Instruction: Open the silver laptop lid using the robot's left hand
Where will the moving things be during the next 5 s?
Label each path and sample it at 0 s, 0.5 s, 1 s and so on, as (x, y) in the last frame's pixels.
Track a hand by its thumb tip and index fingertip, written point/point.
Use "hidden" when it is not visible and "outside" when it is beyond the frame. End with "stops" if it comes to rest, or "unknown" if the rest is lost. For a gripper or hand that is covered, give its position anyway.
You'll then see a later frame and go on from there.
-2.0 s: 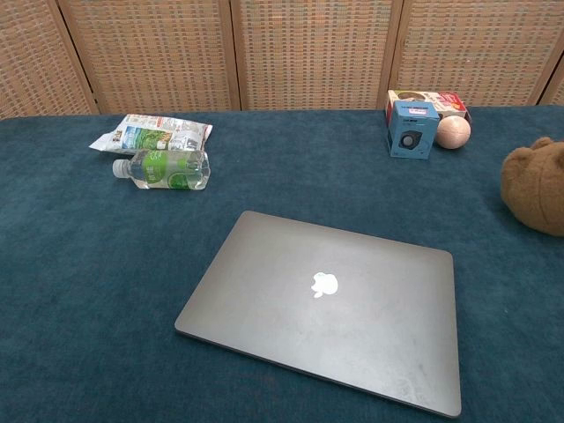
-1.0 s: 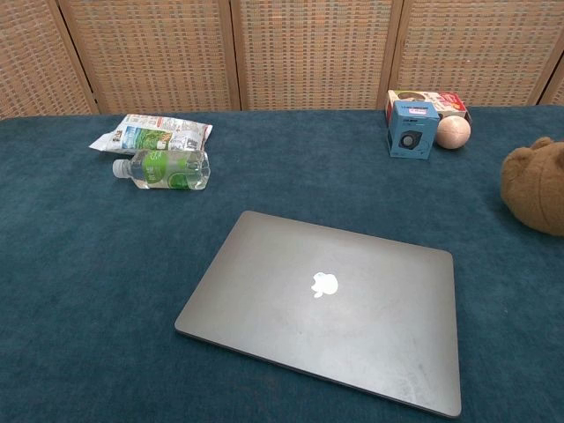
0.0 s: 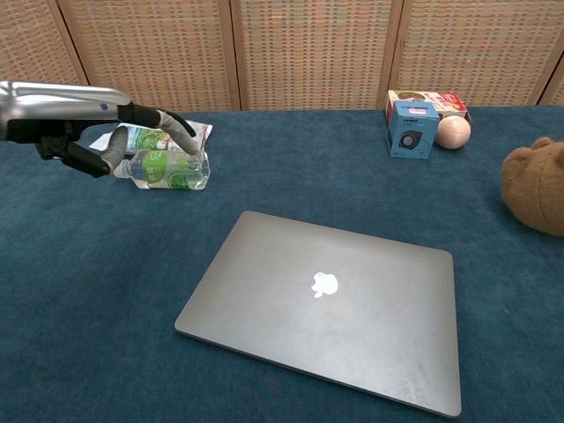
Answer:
silver laptop: (329, 301) (329, 301) (329, 301) (329, 301) (329, 301) (328, 310) (330, 323) (338, 334) (341, 338) stops
left robot hand: (123, 130)/(195, 152) (203, 153)/(255, 179) (251, 177)/(289, 200) (253, 189)/(285, 214) (255, 194)/(284, 217) (246, 201)/(275, 225) (236, 213)/(267, 228) (237, 220)/(269, 214) (245, 269)/(299, 211) (261, 355)/(350, 258) (266, 413)/(372, 314)

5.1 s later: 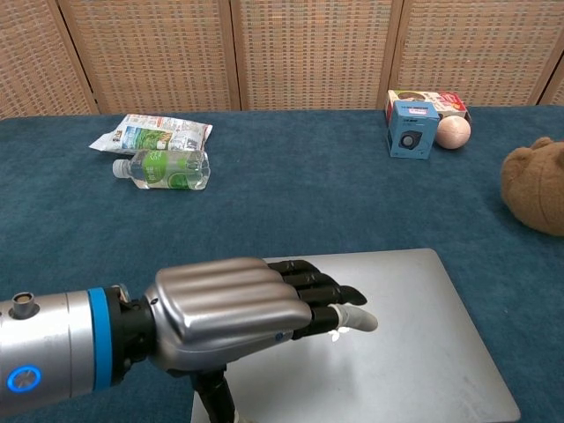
silver laptop: (341, 338) (341, 338) (341, 338) (341, 338) (347, 326) (347, 322) (347, 322) (348, 320) (351, 314) (355, 301) (355, 281)
left robot hand: (267, 421)/(375, 325) (269, 421)/(373, 351) (271, 421)/(368, 347) (271, 421)/(368, 347) (262, 418)/(351, 320) (290, 421)/(383, 321) (323, 419)/(410, 320) (338, 413)/(419, 319) (353, 400)/(427, 318) (367, 369)/(438, 301) (369, 305)/(437, 249)

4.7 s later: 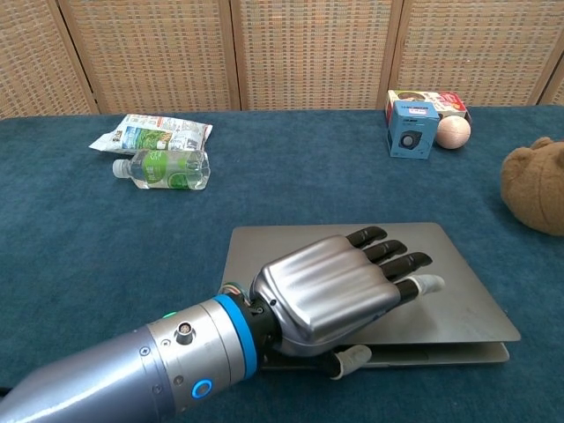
silver laptop: (355, 293) (354, 274) (354, 270) (354, 258) (354, 252) (353, 247) (353, 239) (352, 233) (350, 218) (346, 210) (346, 208)
left robot hand: (368, 351)/(441, 284) (370, 275)/(434, 226) (362, 229)/(420, 177) (353, 194)/(406, 140) (344, 181)/(395, 126) (341, 171)/(391, 115) (329, 160)/(377, 105) (318, 150)/(363, 97) (295, 121)/(332, 71) (252, 99)/(281, 54) (227, 87)/(253, 45)
right robot hand: outside outside outside outside (562, 322)/(492, 211) (550, 370)/(434, 252) (540, 402)/(422, 285) (549, 420)/(422, 316) (557, 421)/(425, 325) (559, 421)/(426, 326) (554, 414)/(426, 308)

